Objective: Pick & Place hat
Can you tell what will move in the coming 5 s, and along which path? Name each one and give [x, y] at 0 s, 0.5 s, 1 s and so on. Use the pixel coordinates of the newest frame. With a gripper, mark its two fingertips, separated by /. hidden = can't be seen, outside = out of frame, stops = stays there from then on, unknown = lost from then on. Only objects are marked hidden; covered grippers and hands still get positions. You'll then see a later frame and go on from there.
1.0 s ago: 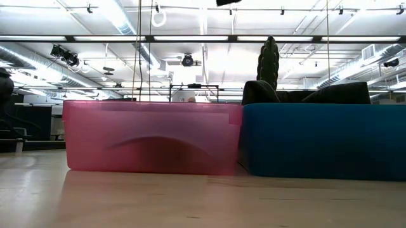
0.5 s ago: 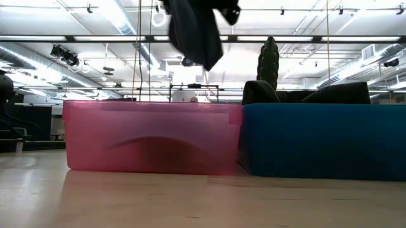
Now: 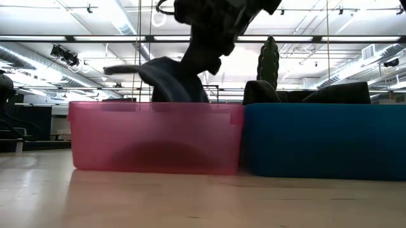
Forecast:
dark blue baseball cap: [168, 90] [178, 103] [162, 111] [162, 111] [168, 117] [176, 112] [194, 109] [192, 121] [186, 131] stops
translucent pink bin: [156, 137] [161, 137] [161, 137] [161, 137] [166, 138] [180, 138] [190, 138] [182, 138] [174, 138] stops
blue plastic bin: [331, 141] [341, 141] [341, 141] [341, 141] [341, 141] [347, 141] [351, 141] stops
dark olive fabric hat: [307, 103] [318, 103] [318, 103] [318, 103] [318, 103] [324, 103] [329, 103] stops
dark cap with curved brim: [161, 155] [162, 155] [162, 155] [162, 155] [166, 155] [179, 156] [189, 156] [179, 154] [170, 153] stops
robot's left gripper: outside outside outside outside outside outside outside outside outside outside [106, 67]/[96, 59]
robot's right gripper: [180, 76]/[180, 76] [191, 84]/[191, 84] [165, 71]/[171, 82] [151, 75]/[162, 90] [163, 98]/[164, 99] [177, 82]/[177, 82] [191, 78]/[191, 78] [185, 111]/[185, 111] [189, 56]/[191, 60] outside [294, 31]/[292, 36]

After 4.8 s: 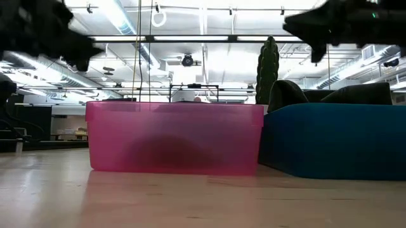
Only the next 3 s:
robot's left gripper: [104, 42]/[94, 32] [107, 61]/[97, 53] [107, 61]/[97, 53] [107, 61]/[97, 53] [104, 64]/[91, 56] stops
robot's right gripper: [283, 18]/[282, 24] [298, 50]/[295, 54] [297, 58]/[295, 61] stops

